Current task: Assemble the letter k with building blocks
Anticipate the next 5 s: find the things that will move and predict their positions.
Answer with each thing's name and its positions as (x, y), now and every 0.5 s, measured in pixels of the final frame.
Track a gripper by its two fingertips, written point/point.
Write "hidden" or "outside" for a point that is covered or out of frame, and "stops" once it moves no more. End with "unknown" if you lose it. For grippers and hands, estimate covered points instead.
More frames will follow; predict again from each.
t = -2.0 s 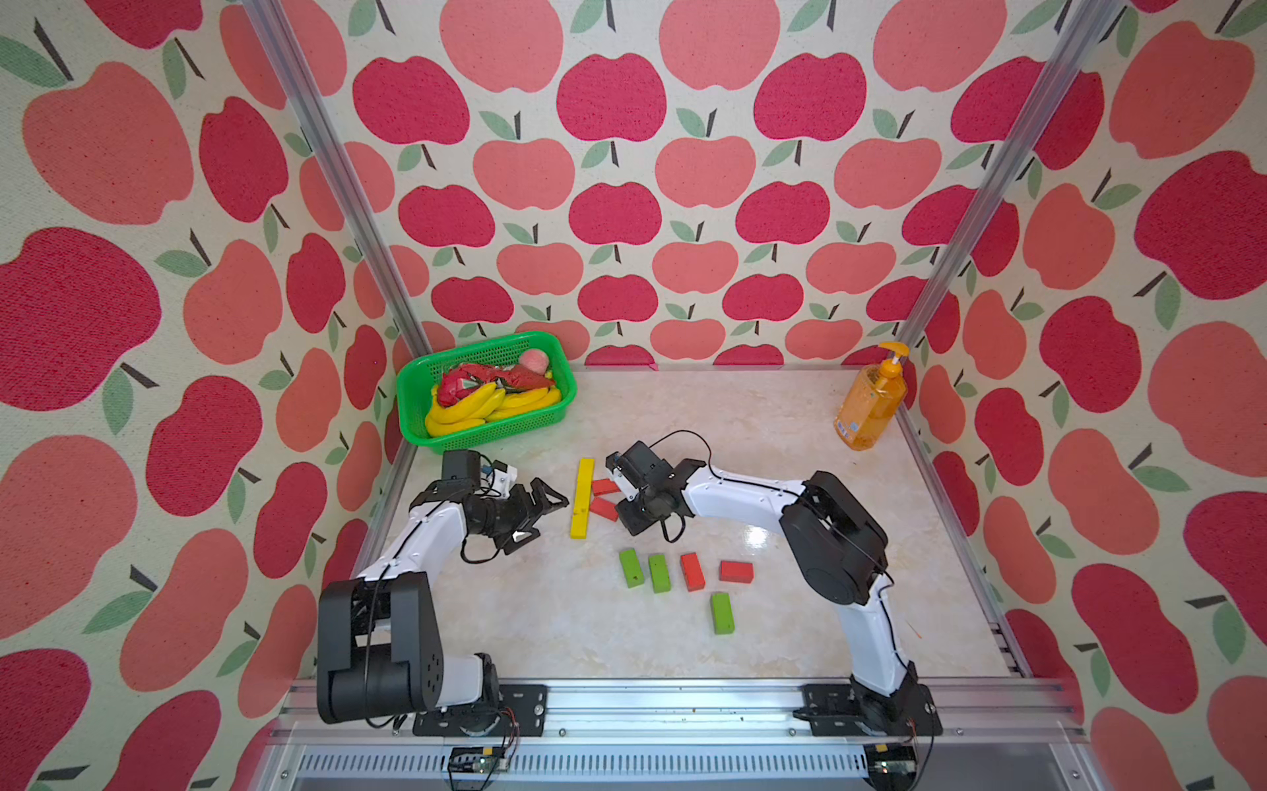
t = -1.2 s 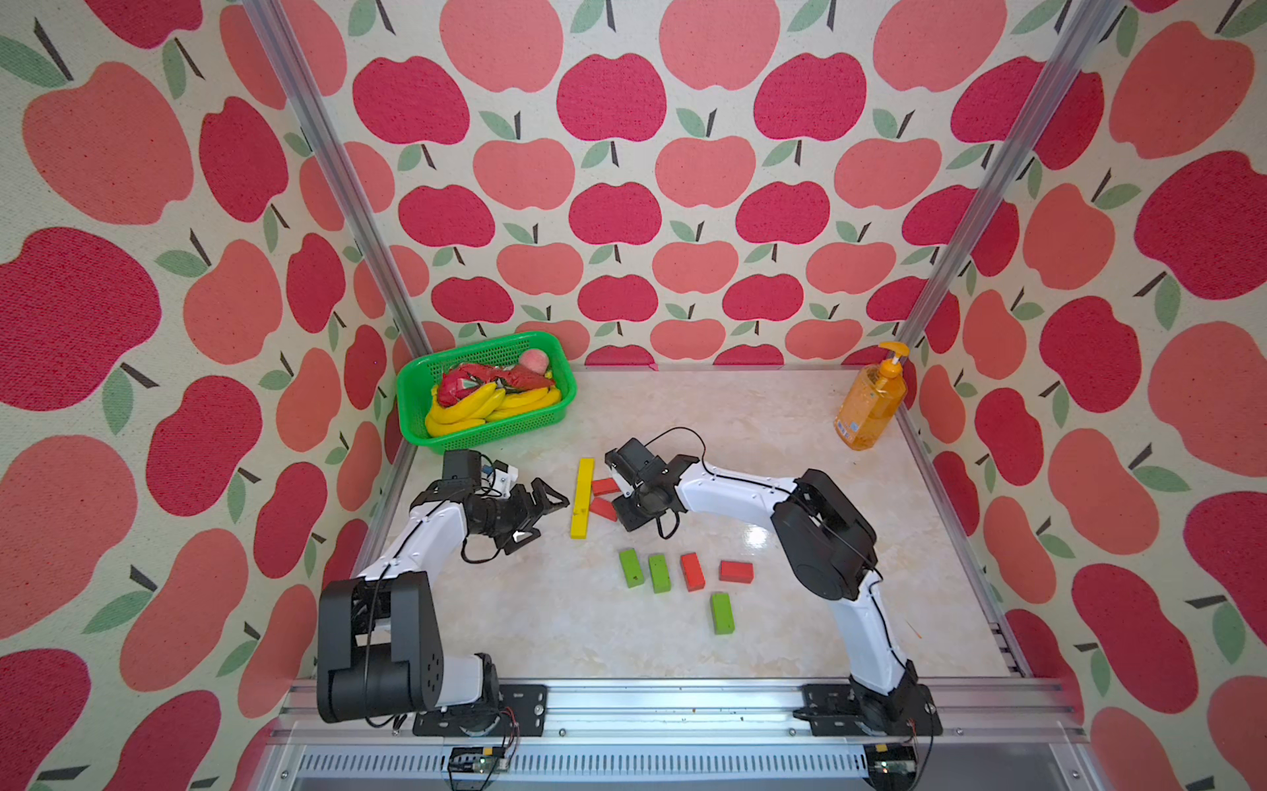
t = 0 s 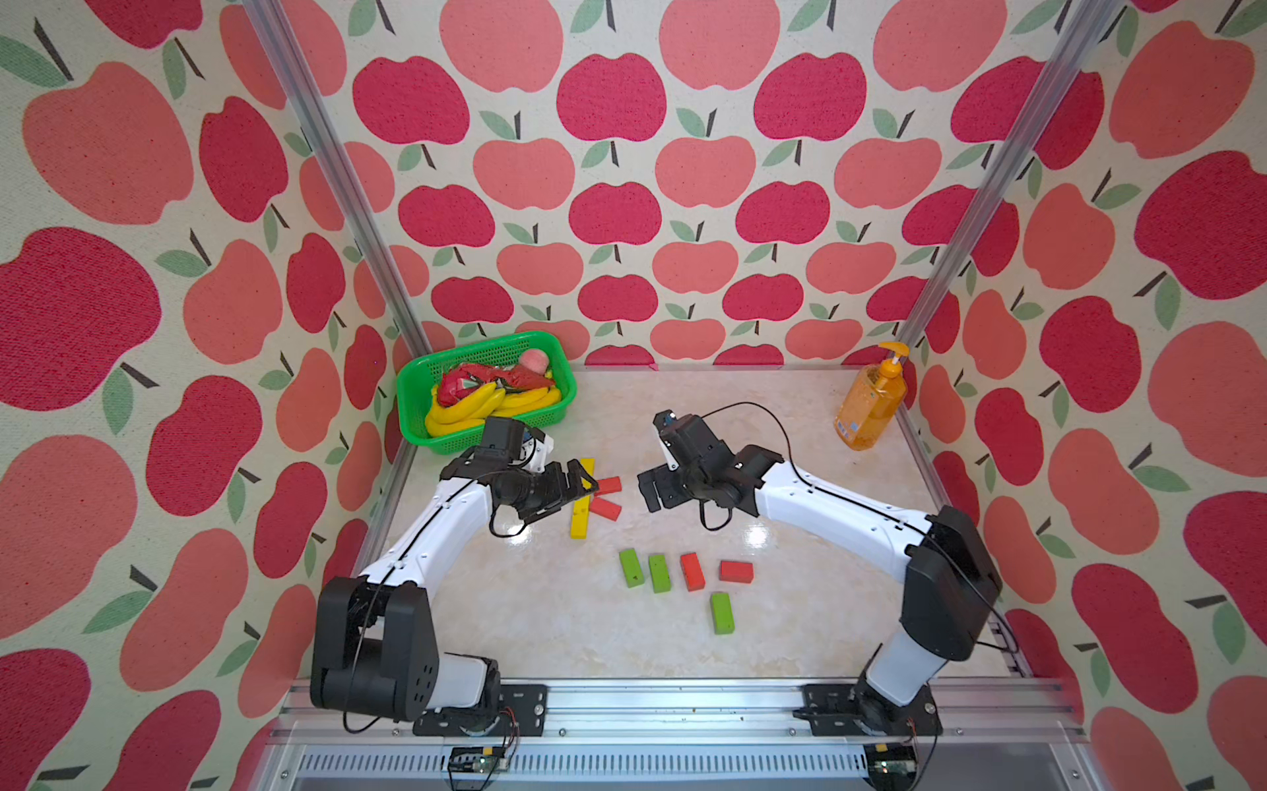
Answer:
green block: (631, 568) (631, 568) (631, 568) (631, 569) (647, 517) (653, 481) (656, 473) stops
robot's left gripper: (561, 507)/(597, 487) (594, 548)/(636, 540) (613, 569)/(646, 564) (620, 574)/(642, 570) (637, 534)/(653, 532) (645, 476)/(659, 474) (652, 475)/(665, 474) (655, 475)/(669, 474) (655, 474)/(669, 473) (654, 478)/(673, 478) (644, 479)/(679, 479)
robot's right gripper: (643, 488)/(686, 471) (697, 538)/(742, 533) (717, 531)/(760, 532) (726, 527)/(767, 529) (736, 523)/(776, 528) (740, 506)/(780, 514) stops

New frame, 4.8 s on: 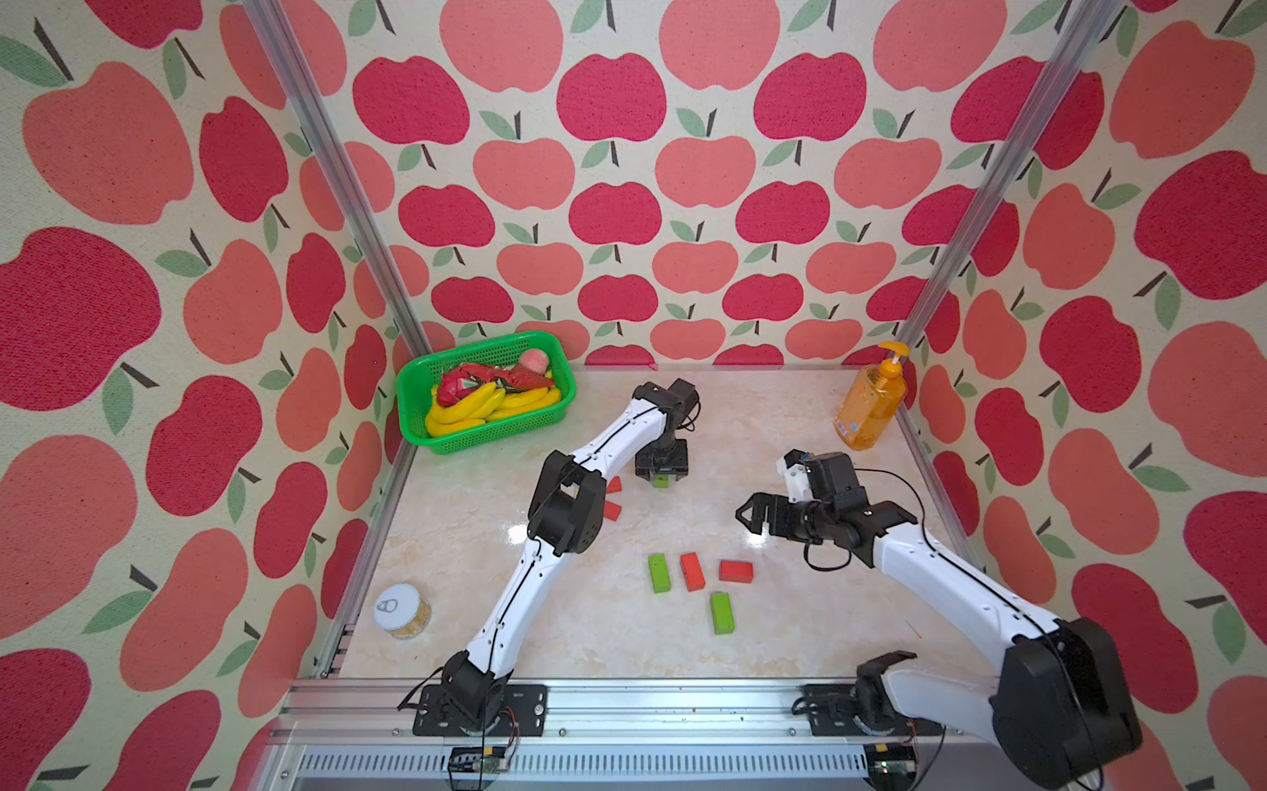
robot's left gripper: (650, 478)/(678, 478) (636, 466)/(683, 467) (588, 513)/(627, 506) (586, 526)/(617, 515) stops
robot's right gripper: (738, 512)/(777, 520) (736, 515)/(774, 521) (688, 517)/(727, 517) (637, 528)/(679, 526) (650, 551)/(693, 548) (676, 561)/(709, 560) (682, 566)/(708, 565) (684, 569)/(705, 568) (657, 564)/(683, 560) (651, 568)/(676, 564) (649, 571)/(675, 566)

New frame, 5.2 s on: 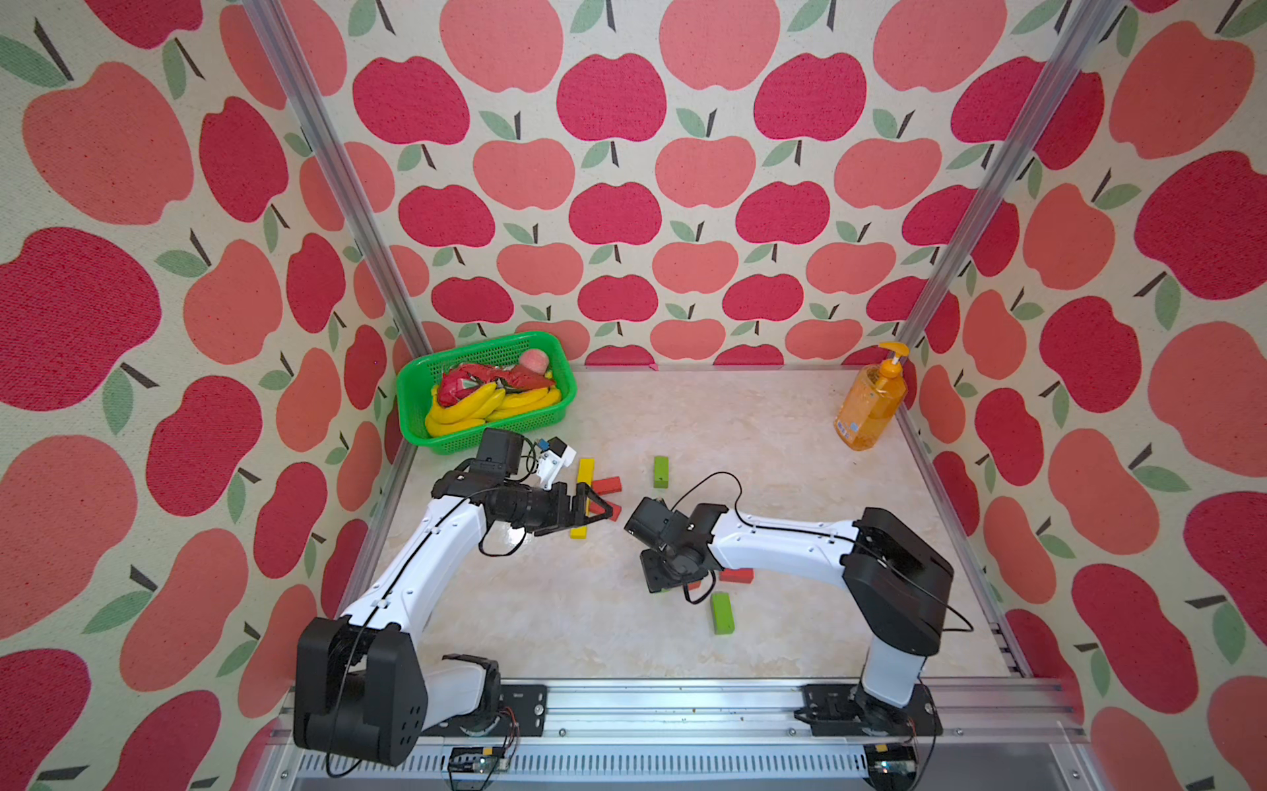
green block: (659, 571) (663, 543) (667, 514) (665, 512) (664, 510) stops
robot's right gripper: (649, 577)/(673, 571) (653, 576)/(667, 572) (656, 519)/(670, 519) (655, 511)/(669, 510) (657, 512)/(671, 511) (660, 506)/(674, 506) stops

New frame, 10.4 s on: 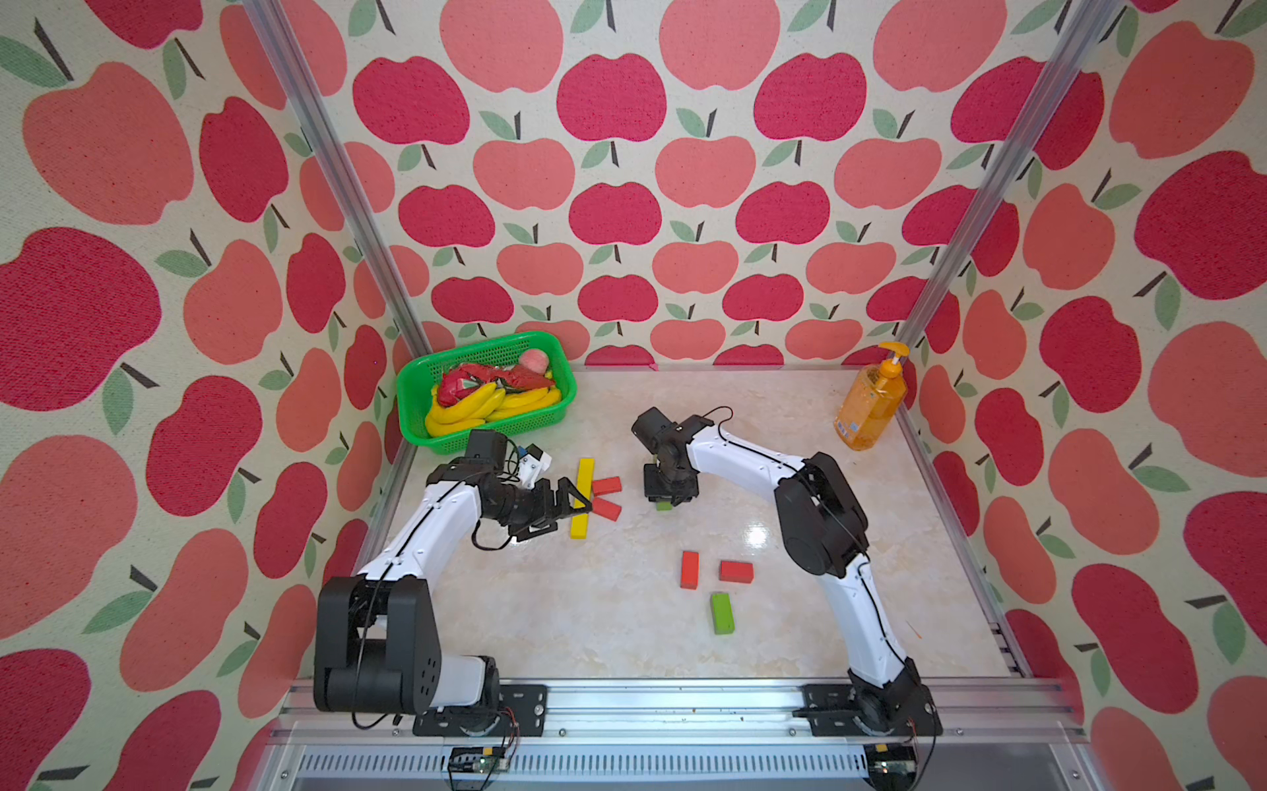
green block: (723, 613) (723, 613) (723, 613) (723, 613) (723, 613) (723, 612) (725, 608) (726, 603) hidden (689, 508) (674, 517)
robot's left gripper: (557, 526)/(590, 507) (557, 526)/(590, 507) (558, 526)/(590, 507) (558, 525)/(590, 507) (600, 543)/(629, 529) (598, 543)/(625, 527) (598, 543)/(625, 527) (600, 526)/(626, 510) (594, 495)/(621, 478) (574, 489)/(600, 469) (567, 487)/(592, 466)
robot's right gripper: (655, 496)/(672, 497) (650, 495)/(676, 495) (638, 485)/(670, 481) (664, 492)/(701, 491) (695, 595)/(734, 596) (709, 612)/(736, 615) (712, 617)/(730, 618) (720, 605)/(737, 607) (713, 531)/(730, 533) (681, 510)/(697, 510) (667, 520)/(682, 520)

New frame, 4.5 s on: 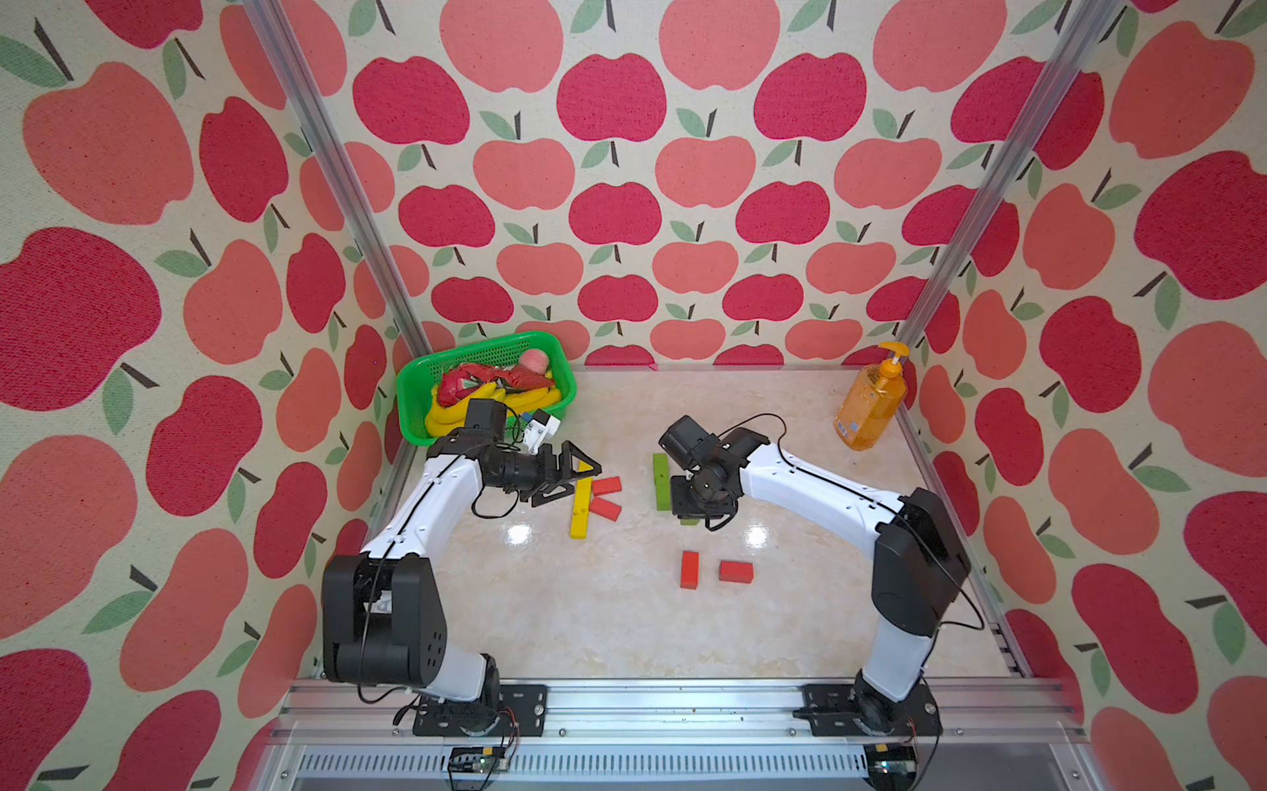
green block: (689, 508) (674, 517) (671, 524) stops
robot's right gripper: (681, 510)/(697, 510) (667, 520)/(682, 520) (662, 524)/(677, 525) stops

